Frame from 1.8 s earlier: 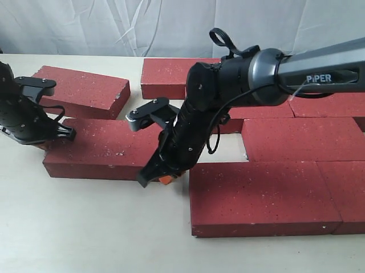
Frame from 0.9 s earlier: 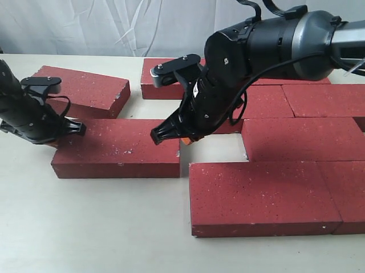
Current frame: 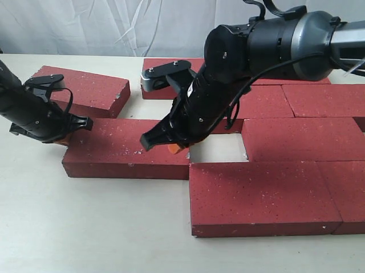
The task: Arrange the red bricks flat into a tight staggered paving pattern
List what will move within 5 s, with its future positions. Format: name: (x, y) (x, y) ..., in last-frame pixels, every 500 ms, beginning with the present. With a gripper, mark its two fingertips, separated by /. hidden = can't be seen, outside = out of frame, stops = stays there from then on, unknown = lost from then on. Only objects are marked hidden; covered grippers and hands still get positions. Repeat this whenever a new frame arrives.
red brick with white chips: (128, 148) (128, 148) (128, 148) (130, 148) (135, 148) (144, 147) (158, 148) (174, 148) (184, 148) stops
robot's left gripper: (78, 144)/(79, 144) (77, 145)/(78, 145) (72, 147)/(73, 147) (75, 147)/(76, 147) (81, 149)/(81, 149) (88, 149)/(88, 149) (106, 151)/(106, 151) (118, 152)/(118, 152) (128, 151)/(128, 151) (116, 157)/(117, 157) (110, 140)/(110, 140)
robot's right gripper: (170, 151)/(170, 151) (168, 174)/(168, 174) (173, 173)/(173, 173) (171, 156)/(171, 156) (171, 156)/(171, 156) (171, 156)/(171, 156) (171, 155)/(171, 155) (170, 155)/(170, 155) (170, 155)/(170, 155) (171, 154)/(171, 154) (216, 130)/(216, 130)

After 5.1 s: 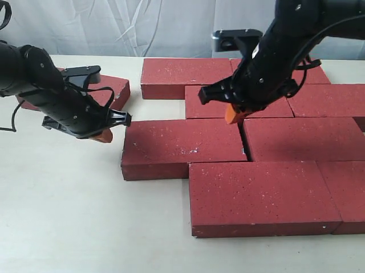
robot's left gripper: (111, 140)/(111, 140) (115, 142)/(115, 142) (128, 157)/(128, 157) (134, 155)/(134, 155) (101, 134)/(102, 134) (74, 100)/(74, 100) (55, 84)/(55, 84) (60, 69)/(61, 69) (65, 65)/(65, 65) (70, 81)/(71, 81) (67, 85)/(67, 85)
robot's right gripper: (227, 121)/(227, 121) (241, 113)/(241, 113) (240, 112)/(240, 112) (240, 112)/(240, 112) (240, 112)/(240, 112) (241, 110)/(241, 110) (241, 109)/(241, 109) (242, 108)/(242, 108) (242, 105)/(242, 105) stops

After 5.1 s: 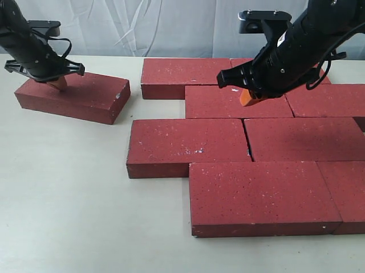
red brick: (74, 94) (74, 100) (84, 105) (84, 105) (84, 105) (84, 105) (84, 105) (84, 105) (87, 105) (93, 105) (94, 106)
robot's left gripper: (67, 88)/(67, 88) (67, 97)/(68, 97) (77, 100)/(77, 100) (78, 94)/(78, 93) (46, 80)/(47, 80) (21, 71)/(22, 71) (31, 91)/(31, 91) (38, 99)/(38, 99) (40, 104)/(40, 104) (46, 105)/(47, 105) (44, 109)/(44, 109)
robot's right gripper: (243, 103)/(243, 103) (243, 103)/(243, 103) (243, 103)/(243, 103) (242, 103)/(242, 103) (234, 106)/(234, 106) (174, 102)/(174, 102) (126, 117)/(126, 117) (117, 124)/(117, 124) (118, 118)/(118, 118) (119, 96)/(119, 96) (166, 91)/(166, 91)

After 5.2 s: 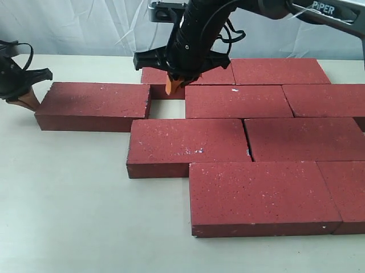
red brick: (95, 106) (95, 106) (95, 106) (95, 106) (95, 106) (96, 106) (104, 106) (122, 107) (132, 108) stops
robot's left gripper: (40, 108)/(41, 108) (31, 103)/(32, 103) (19, 92)/(20, 92) (19, 92)/(19, 92) (31, 106)/(31, 106) (46, 112)/(46, 112) (56, 111)/(57, 111) (76, 112)/(77, 112) (87, 115)/(87, 115) (87, 115)/(87, 115) (76, 116)/(76, 116)
robot's right gripper: (168, 92)/(168, 92) (195, 105)/(195, 105) (264, 98)/(264, 98) (258, 105)/(258, 105) stops

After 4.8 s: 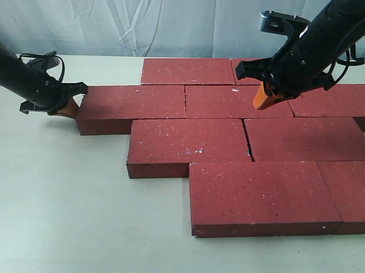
robot's left gripper: (83, 116)/(83, 116) (69, 115)/(70, 115) (41, 87)/(42, 87) (71, 112)/(71, 112) (100, 133)/(100, 133) (126, 154)/(126, 154) (133, 156)/(133, 156) (122, 150)/(122, 150) (94, 127)/(95, 127) (65, 75)/(66, 75) (48, 42)/(48, 42)
robot's right gripper: (256, 106)/(256, 106) (256, 105)/(256, 105) (256, 105)/(256, 105) (256, 105)/(256, 105) (256, 105)/(256, 105) (256, 105)/(256, 105) (256, 105)/(256, 105) (256, 105)/(256, 105) (256, 105)/(256, 105) (257, 107)/(257, 107) (280, 86)/(280, 86)

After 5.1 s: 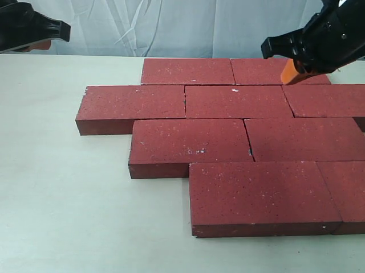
robot's left gripper: (47, 42)/(48, 42) (47, 42)/(47, 42) (47, 42)/(47, 42) (47, 42)/(47, 42) (47, 43)/(47, 43) (46, 44)/(47, 44) (46, 44)/(47, 44) (46, 44)/(47, 44) (46, 44)/(47, 44) (45, 42)/(45, 42) outside
robot's right gripper: (285, 79)/(285, 79) (328, 60)/(328, 60) outside outside outside outside outside outside outside outside outside

